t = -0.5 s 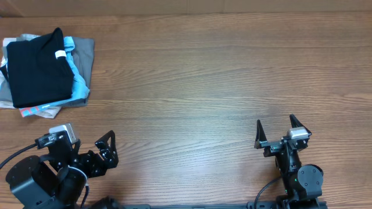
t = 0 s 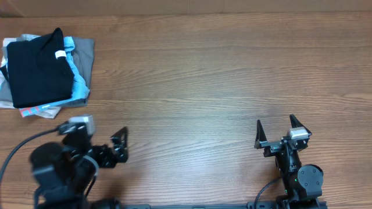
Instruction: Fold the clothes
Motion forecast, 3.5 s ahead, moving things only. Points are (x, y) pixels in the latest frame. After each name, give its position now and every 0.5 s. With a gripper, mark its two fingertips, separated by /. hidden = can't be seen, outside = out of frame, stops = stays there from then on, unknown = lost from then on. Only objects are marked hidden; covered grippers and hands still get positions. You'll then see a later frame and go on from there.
robot's left gripper: (94, 128)/(125, 127) (115, 113)/(145, 117) (108, 119)/(139, 122) (107, 122)/(137, 124) (103, 123)/(134, 124) stops

